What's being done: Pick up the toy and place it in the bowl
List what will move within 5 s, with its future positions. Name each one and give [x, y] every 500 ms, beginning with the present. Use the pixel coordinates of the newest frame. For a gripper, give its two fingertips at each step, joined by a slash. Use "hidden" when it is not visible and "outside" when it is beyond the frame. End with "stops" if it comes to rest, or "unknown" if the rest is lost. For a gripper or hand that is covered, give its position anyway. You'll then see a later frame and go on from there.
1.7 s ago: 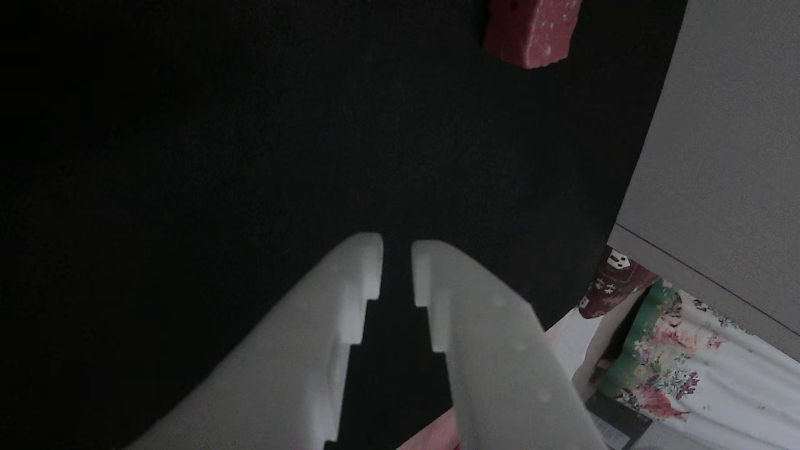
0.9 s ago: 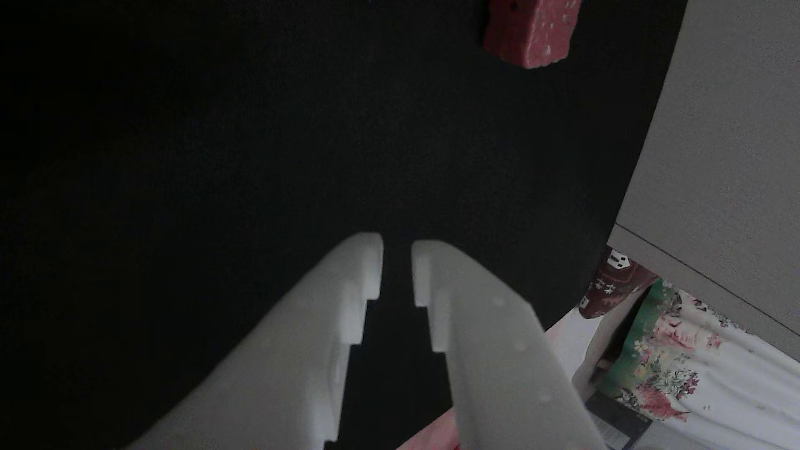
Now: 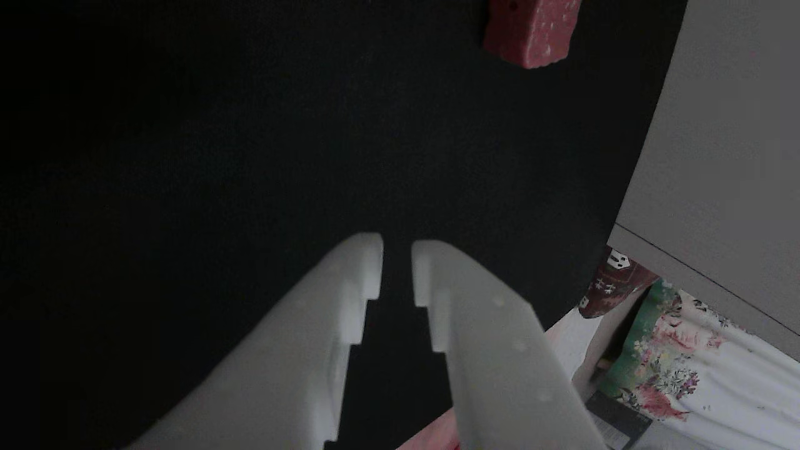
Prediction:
red meat cube toy: [534, 20] [534, 20] [534, 20] [510, 24] [480, 30] [460, 42] [436, 91] [422, 127] [410, 139] [409, 149] [463, 193]
white gripper: [372, 236]/[421, 244] [372, 236]/[421, 244] [372, 236]/[421, 244] [372, 236]/[421, 244] [372, 236]/[421, 244] [372, 236]/[421, 244] [373, 236]/[423, 244] [374, 236]/[424, 244] [374, 236]/[446, 242] [375, 236]/[482, 239] [375, 235]/[587, 252]

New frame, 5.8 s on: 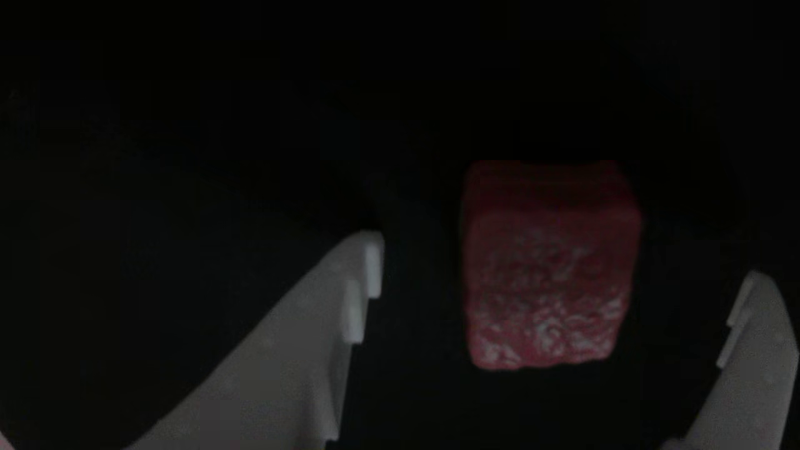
red meat cube toy: [550, 264] [551, 279] [507, 282] [462, 286] [462, 285] [462, 285] [462, 285] hidden hidden hidden hidden
white gripper: [374, 234]/[755, 274] [374, 235]/[655, 250] [371, 234]/[606, 245] [369, 234]/[556, 240] [369, 234]/[556, 240] [369, 234]/[556, 240] [369, 234]/[546, 240] [371, 234]/[495, 241] [373, 235]/[443, 242] [374, 235]/[422, 243] [374, 235]/[421, 243]

